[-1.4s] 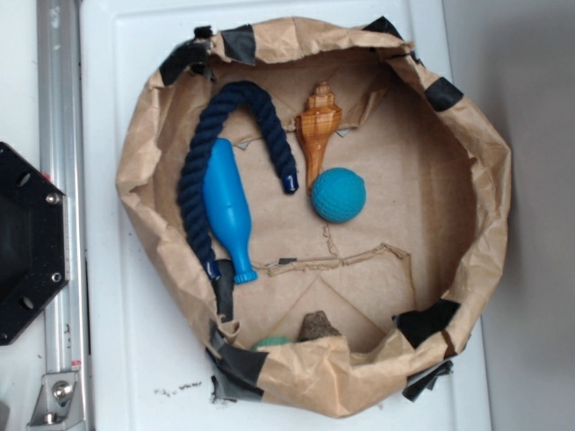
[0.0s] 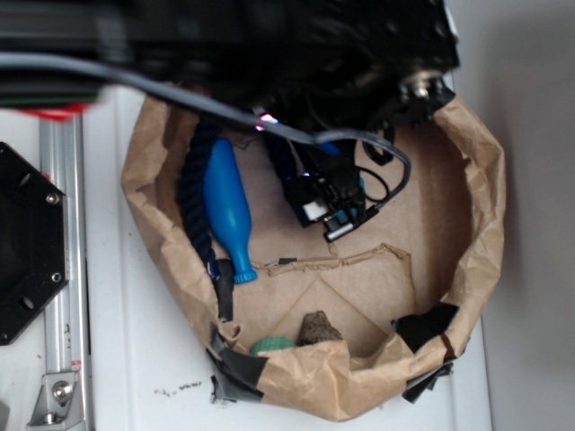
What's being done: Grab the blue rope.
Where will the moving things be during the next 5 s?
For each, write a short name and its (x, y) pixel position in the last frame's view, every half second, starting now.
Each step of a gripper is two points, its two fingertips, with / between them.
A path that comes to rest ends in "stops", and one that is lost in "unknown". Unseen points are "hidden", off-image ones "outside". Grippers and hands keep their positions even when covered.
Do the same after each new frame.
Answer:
dark blue rope: (226, 163) (226, 163) (226, 163) (226, 163) (230, 164) (232, 165) (230, 166) (242, 174) (241, 179) (229, 181) (227, 184)
blue plastic bottle: (228, 207) (228, 207) (228, 207) (230, 207) (234, 206) (236, 206) (233, 207) (249, 210) (257, 212) stops
blue dimpled ball: (338, 195) (338, 195) (338, 195) (338, 195) (341, 195) (347, 196) (347, 196) (369, 200) (345, 191) (320, 191) hidden
orange spiral seashell: hidden hidden (318, 128) (319, 128) (325, 128) (338, 129) (344, 130) (369, 135) hidden hidden hidden
brown paper bag: (314, 215) (322, 216) (327, 217) (327, 217) (323, 215) (314, 214) stops
black robot gripper: (280, 154)/(329, 130) (254, 142)/(303, 121) (238, 133)/(285, 114) (243, 135)/(288, 118) (256, 141)/(298, 126) (269, 147)/(302, 136) (279, 150)/(298, 145) (304, 157)/(324, 151) (298, 165)/(320, 162) (271, 170)/(293, 165) (278, 175)/(299, 171)

